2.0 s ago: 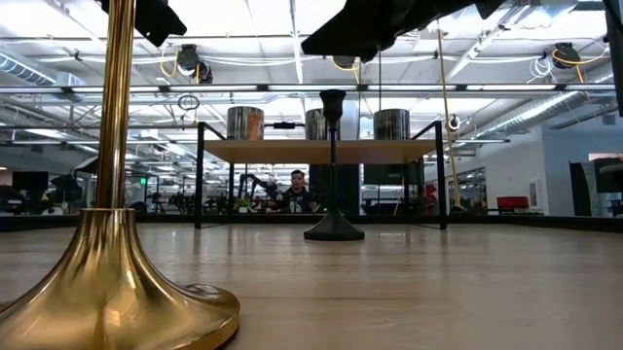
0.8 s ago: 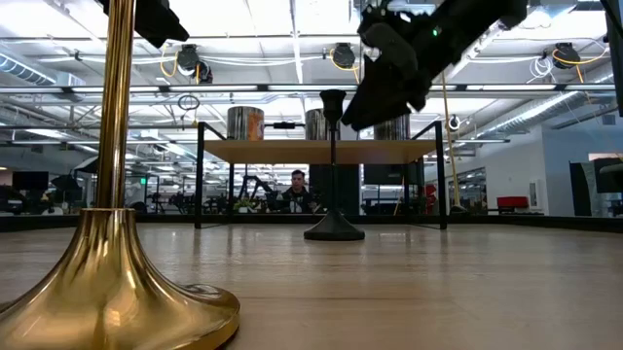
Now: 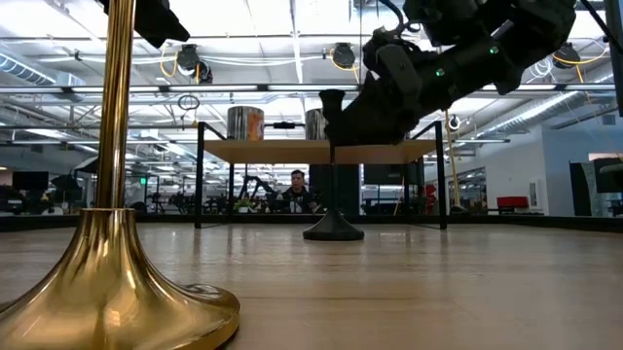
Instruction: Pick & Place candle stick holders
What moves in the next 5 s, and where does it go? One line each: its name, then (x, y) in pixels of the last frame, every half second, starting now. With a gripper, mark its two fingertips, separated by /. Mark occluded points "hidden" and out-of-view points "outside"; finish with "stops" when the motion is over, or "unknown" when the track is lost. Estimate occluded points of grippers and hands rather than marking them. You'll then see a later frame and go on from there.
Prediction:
black candlestick holder: (334, 167) (333, 165) (319, 88) (313, 57) (318, 83) (322, 96) stops
robot's left gripper: (188, 39)/(186, 37) (190, 41)/(188, 40) (190, 41)/(188, 40) (195, 34)/(194, 32) (196, 33)/(194, 31) (196, 32)/(194, 31) (196, 33)/(195, 31) (196, 33)/(195, 31) (192, 39)/(190, 37) (183, 29)/(181, 28) (137, 46)/(132, 43)
robot's right gripper: (328, 123)/(333, 134) (321, 135)/(324, 139) (308, 56)/(308, 59) (304, 27)/(305, 29) (312, 68)/(314, 69) (317, 82)/(319, 84) (318, 82)/(320, 84) (320, 85)/(322, 87) (319, 81)/(327, 86) (331, 77)/(338, 83) (321, 52)/(325, 59)

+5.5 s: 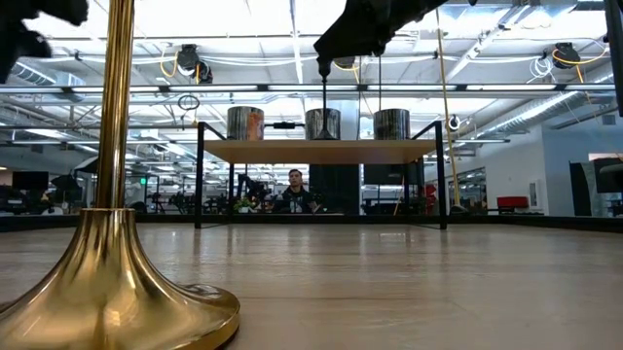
gold candlestick holder: (111, 175) (111, 175) (119, 175) (130, 174) (130, 175) (129, 175) (139, 175) (152, 175) stops
gold candlestick holder: hidden hidden (16, 139) (10, 202) (10, 203) (10, 204) (11, 207) hidden (83, 82) (114, 52) (155, 17)
robot's left gripper: outside outside outside outside outside outside outside outside outside (112, 70)/(110, 70) (176, 7)/(176, 7)

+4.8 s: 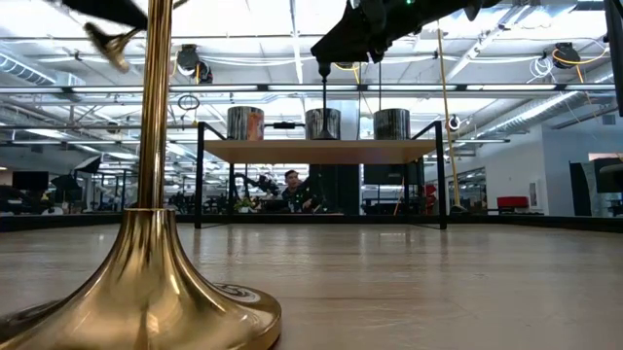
gold candlestick holder: (146, 23) (169, 8) (195, 11) (233, 39) (255, 66) (260, 86) (259, 87) (253, 84) (237, 78) stops
robot's left gripper: (156, 32)/(155, 32) outside (208, 5)/(209, 4) (239, 60)/(239, 60) (256, 89)/(257, 89) (257, 108)/(258, 107) (256, 113)/(257, 112) (256, 119)/(260, 118) stops

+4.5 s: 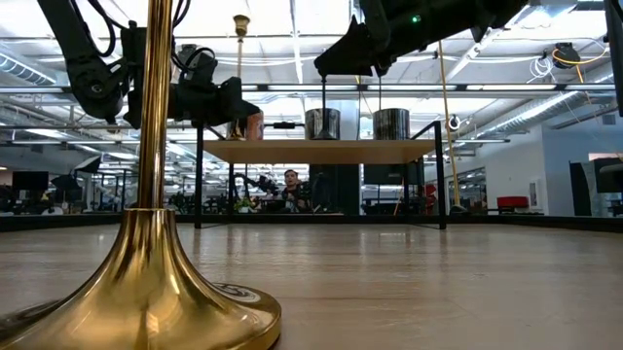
robot's left gripper: (257, 118)/(259, 118) (258, 118)/(259, 118) (256, 116)/(261, 115) (249, 99)/(256, 97) (235, 85)/(242, 82) (217, 77)/(223, 74) (213, 60)/(217, 57) stops
robot's right gripper: (319, 63)/(324, 70) (319, 63)/(324, 70) (319, 62)/(324, 68) (319, 60)/(323, 67) (319, 61)/(324, 68) (324, 39)/(320, 54) outside/(334, 28) outside/(320, 14) outside outside outside

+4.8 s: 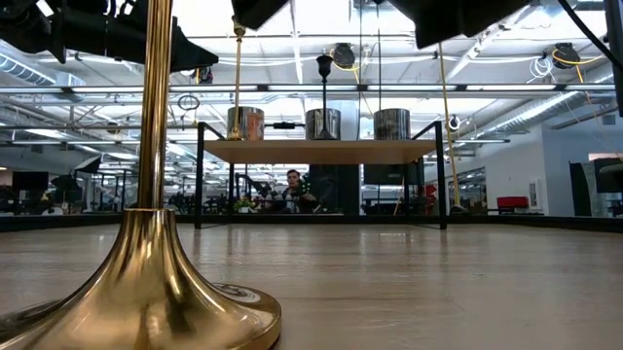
gold candlestick holder: (151, 175) (178, 174) (206, 172) (230, 172) (249, 175) (249, 175) (248, 175) (258, 170) (305, 128) (348, 69) (363, 57)

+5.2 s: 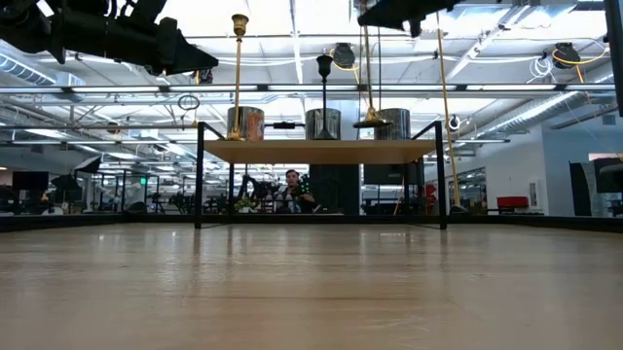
gold candlestick holder: (369, 60) (379, 79) (380, 78) (384, 78) stops
robot's left gripper: (213, 63)/(217, 61) (213, 63)/(217, 61) (213, 63)/(217, 61) (213, 63)/(217, 61) (213, 63)/(217, 61) (212, 62)/(216, 60) (186, 48)/(186, 42) (162, 59)/(160, 52) (173, 71)/(170, 64) (175, 88)/(172, 82) (175, 94)/(171, 87)
robot's right gripper: (359, 21)/(360, 21) (368, 49)/(369, 50) (371, 53)/(371, 53) (372, 58)/(375, 61) (373, 64)/(379, 68) (401, 64)/(407, 69) (436, 25)/(434, 36) (458, 61)/(454, 69) (471, 79)/(466, 86) (477, 88)/(472, 95) (479, 98)/(473, 104)

